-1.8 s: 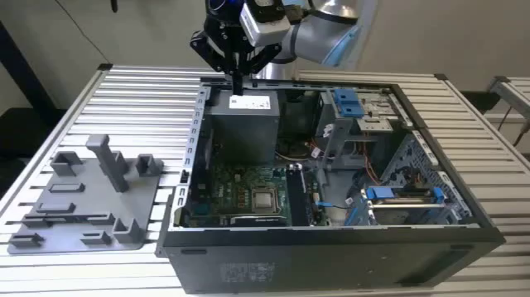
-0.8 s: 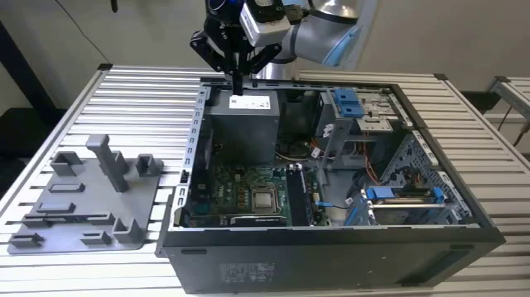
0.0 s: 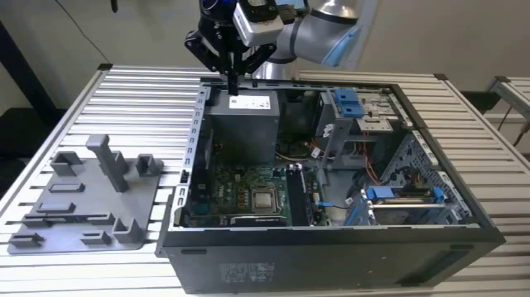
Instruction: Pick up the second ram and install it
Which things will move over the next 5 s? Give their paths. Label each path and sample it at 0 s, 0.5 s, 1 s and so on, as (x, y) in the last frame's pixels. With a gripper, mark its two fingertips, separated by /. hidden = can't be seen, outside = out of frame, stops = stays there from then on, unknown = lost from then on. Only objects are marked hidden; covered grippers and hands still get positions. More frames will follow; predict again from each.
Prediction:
gripper: (232, 91)/(231, 91) (225, 92)/(225, 92) (220, 92)/(220, 92) (216, 92)/(215, 92) (210, 92)/(210, 92) (205, 92)/(204, 92) (199, 92)/(199, 92) (194, 92)/(194, 92) (189, 92)/(189, 92) (184, 93)/(184, 92) (180, 93)/(179, 93)

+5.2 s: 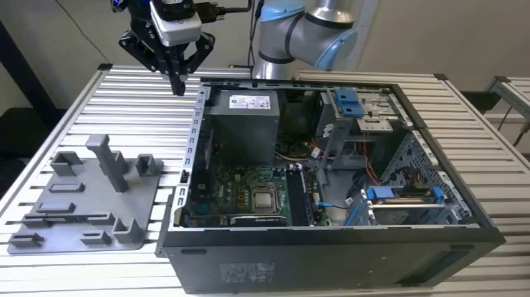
gripper: (178, 93)/(177, 93) (173, 93)/(173, 93) (169, 93)/(169, 93) (166, 93)/(165, 93) (162, 93)/(162, 93) (157, 93)/(157, 93) (152, 93)/(152, 93) (147, 93)/(147, 93) (142, 94)/(142, 94) (134, 94)/(134, 94) (123, 95)/(123, 95)

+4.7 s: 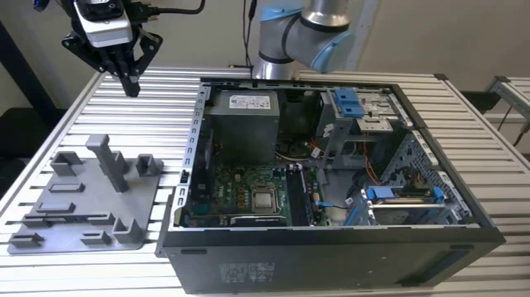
gripper: (130, 95)/(130, 95) (119, 96)/(119, 96) (109, 97)/(108, 97) (99, 98)/(99, 98) (90, 99)/(89, 99) (80, 101)/(80, 101) (72, 102)/(72, 102) (67, 107)/(67, 107) (62, 115)/(62, 115) (57, 123)/(57, 123) (53, 128)/(52, 128)

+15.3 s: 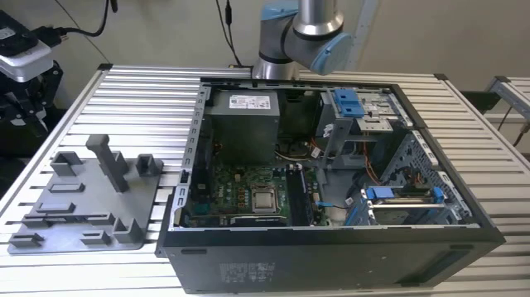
gripper: (42, 135)/(41, 135) (41, 135)/(41, 135) (42, 136)/(41, 136) (42, 137)/(42, 137) (44, 138)/(43, 138) (45, 139)/(44, 139) (46, 140)/(45, 140) (47, 141)/(46, 141) (48, 142)/(47, 142) (49, 143)/(48, 144) (50, 146)/(50, 146)

